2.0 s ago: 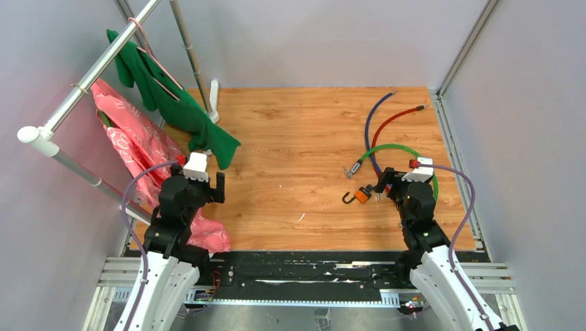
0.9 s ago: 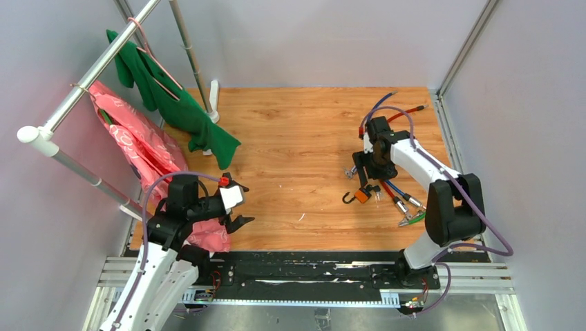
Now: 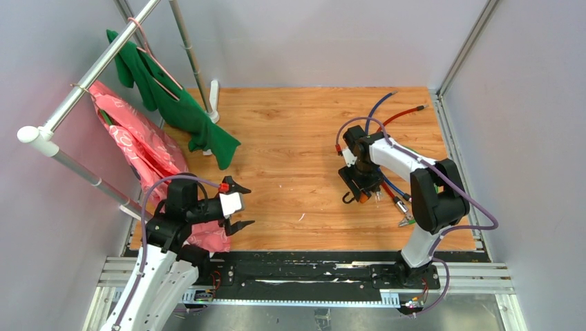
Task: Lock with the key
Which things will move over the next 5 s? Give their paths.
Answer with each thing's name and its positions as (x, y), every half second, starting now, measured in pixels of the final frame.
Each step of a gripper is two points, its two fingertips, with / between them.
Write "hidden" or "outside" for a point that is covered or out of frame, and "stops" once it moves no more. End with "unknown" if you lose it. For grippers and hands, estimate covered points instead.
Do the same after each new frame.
orange padlock with keys: (360, 196) (360, 196) (355, 192) (337, 188) (300, 182) (279, 191) (279, 173) (280, 166) (281, 164) (281, 164) (284, 182)
robot's left gripper: (249, 192)/(255, 220) (249, 194)/(255, 223) (249, 194)/(255, 223) (249, 186)/(254, 216) (260, 178)/(259, 207) (273, 181)/(269, 208) (265, 174)/(273, 188) (269, 171)/(273, 176) (268, 168)/(273, 174) (273, 174)/(273, 174) (273, 183)/(273, 183)
robot's right gripper: (358, 199)/(372, 191) (357, 202)/(372, 194) (358, 202)/(368, 197) (337, 197)/(346, 192) (301, 189)/(308, 184) (284, 200)/(290, 193) (282, 180)/(290, 172) (278, 175)/(287, 168) (279, 175)/(288, 167) (279, 174)/(288, 166) (291, 191)/(302, 170)

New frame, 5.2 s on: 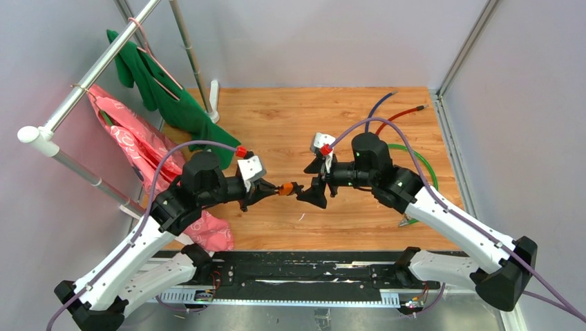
robot's left gripper: (275, 191)/(275, 191) (277, 197)/(277, 197) (277, 197)/(277, 197) (270, 182)/(274, 196) (273, 187)/(276, 196) (277, 189)/(279, 196) (279, 194)/(279, 194) (281, 194)/(281, 194) (283, 193)/(283, 193) (284, 192)/(284, 192) (288, 191)/(288, 191)
robot's right gripper: (297, 197)/(303, 172) (290, 207)/(288, 186) (289, 204)/(289, 200) (294, 202)/(294, 195) stops

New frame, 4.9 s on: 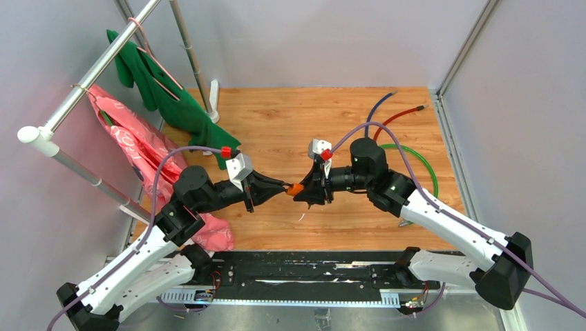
orange padlock with keys: (294, 189) (295, 192) (297, 192) (299, 195) (295, 200) (286, 207) (277, 213) (283, 196) (290, 191) stops
robot's left gripper: (287, 189)/(287, 189) (289, 194)/(289, 194) (290, 194)/(290, 194) (293, 199)/(293, 199) (290, 202)/(290, 202) (277, 209)/(277, 209) (272, 213)/(272, 213) (273, 193)/(279, 219) (266, 184)/(273, 207) (281, 186)/(284, 196) (283, 188)/(284, 189)
robot's right gripper: (292, 196)/(292, 190) (293, 198)/(295, 191) (294, 198)/(296, 191) (296, 202)/(298, 195) (295, 206)/(296, 199) (282, 214)/(282, 207) (275, 218)/(276, 212) (278, 202)/(279, 195) (286, 196)/(286, 188) stops

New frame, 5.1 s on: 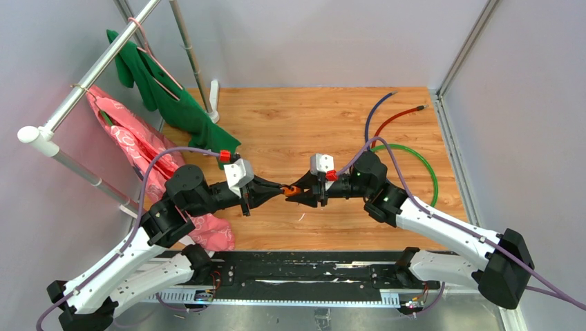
orange padlock with keys: (292, 191) (287, 197) (285, 200) (285, 200) (288, 186) (286, 182) (285, 185) (284, 187) (283, 191) (282, 197) (281, 198)
robot's left gripper: (283, 189)/(283, 189) (281, 194)/(281, 194) (279, 196)/(279, 196) (278, 195)/(278, 195) (271, 181)/(280, 206) (283, 179)/(289, 203) (286, 179)/(291, 198) (289, 188)/(290, 193) (286, 190)/(287, 195) (282, 199)/(283, 204) (282, 199)/(283, 204)
robot's right gripper: (285, 198)/(285, 189) (286, 201)/(286, 181) (285, 199)/(284, 185) (280, 195)/(280, 195) (286, 178)/(286, 178) (289, 172)/(289, 172) (289, 175)/(289, 175) (288, 178)/(288, 178) (290, 193)/(290, 170) (291, 192)/(289, 173) (290, 196)/(289, 190)

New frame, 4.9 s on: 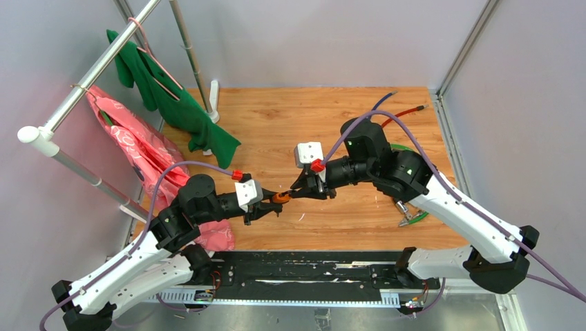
orange padlock with keys: (281, 198) (281, 198) (279, 202) (274, 207) (267, 212) (263, 219) (262, 220) (261, 220) (268, 215) (275, 208) (277, 208)
robot's left gripper: (282, 199)/(283, 204) (281, 201)/(282, 205) (278, 204)/(279, 208) (273, 209)/(274, 213) (264, 214)/(266, 218) (256, 224)/(257, 228) (258, 221)/(259, 225) (253, 228)/(254, 232) (267, 215)/(268, 219) (275, 209)/(276, 213) (277, 209)/(278, 214)
robot's right gripper: (291, 196)/(290, 189) (287, 194)/(287, 192) (285, 198)/(285, 198) (279, 204)/(279, 204) (272, 209)/(272, 209) (266, 218)/(266, 218) (267, 216)/(267, 216) (262, 220)/(262, 220) (274, 207)/(274, 207) (284, 206)/(285, 196) (288, 206)/(288, 192)

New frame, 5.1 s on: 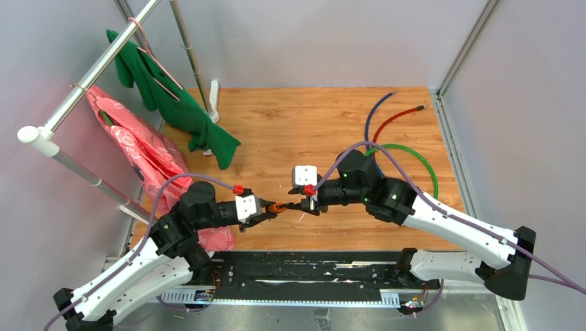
orange padlock with keys: (277, 208) (280, 207) (285, 205) (286, 191) (281, 170) (272, 153) (270, 148) (270, 147) (272, 153) (274, 175) (277, 206)
robot's left gripper: (277, 209)/(278, 213) (277, 208)/(278, 213) (277, 196)/(281, 214) (274, 178)/(282, 207) (265, 159)/(279, 185) (267, 138)/(282, 163) (265, 133)/(275, 147) (267, 133)/(278, 150) (270, 139)/(278, 152) (276, 173)/(278, 188) (278, 199)/(278, 215)
robot's right gripper: (288, 206)/(288, 194) (284, 203)/(284, 203) (288, 197)/(288, 197) (286, 186)/(286, 185) (287, 150)/(287, 150) (277, 139)/(277, 139) (277, 137)/(277, 137) (278, 139)/(278, 138) (279, 141)/(280, 140) (302, 182)/(309, 156) (298, 213)/(292, 192)

